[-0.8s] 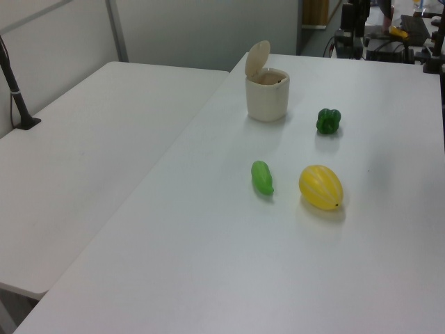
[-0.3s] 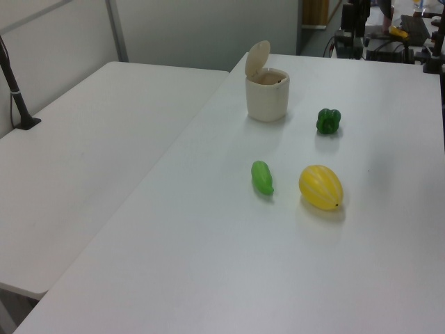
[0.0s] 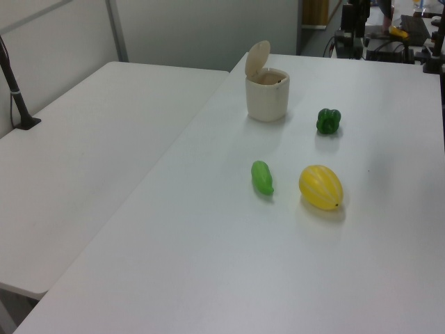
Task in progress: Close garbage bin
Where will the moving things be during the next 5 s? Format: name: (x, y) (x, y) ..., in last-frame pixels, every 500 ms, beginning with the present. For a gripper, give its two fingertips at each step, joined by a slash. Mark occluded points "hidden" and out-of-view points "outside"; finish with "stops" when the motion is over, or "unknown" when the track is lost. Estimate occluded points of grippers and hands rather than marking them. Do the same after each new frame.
gripper: (360, 38)/(348, 47) (356, 45)/(345, 54) (355, 45)/(344, 54) (351, 53)/(345, 57) (328, 46)/(328, 47) (304, 22)/(303, 22) outside outside (255, 15)/(255, 15) (254, 36)/(254, 36) (258, 37)/(257, 37)

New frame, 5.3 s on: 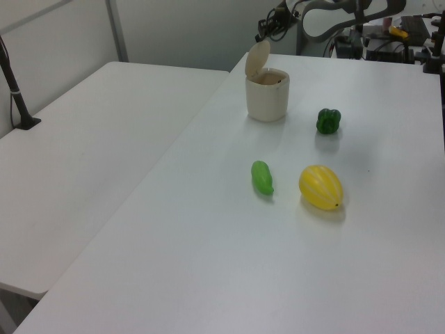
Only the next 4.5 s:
cream garbage bin lid: (258, 58) (264, 63) (268, 75) stops
gripper: (258, 40)/(257, 40) (262, 57)/(262, 57) (268, 75)/(268, 75) (268, 79)/(268, 79) (268, 79)/(268, 79) (273, 67)/(273, 67) (296, 68)/(296, 68) (324, 69)/(323, 69) (345, 64)/(339, 66) (352, 53)/(338, 60)

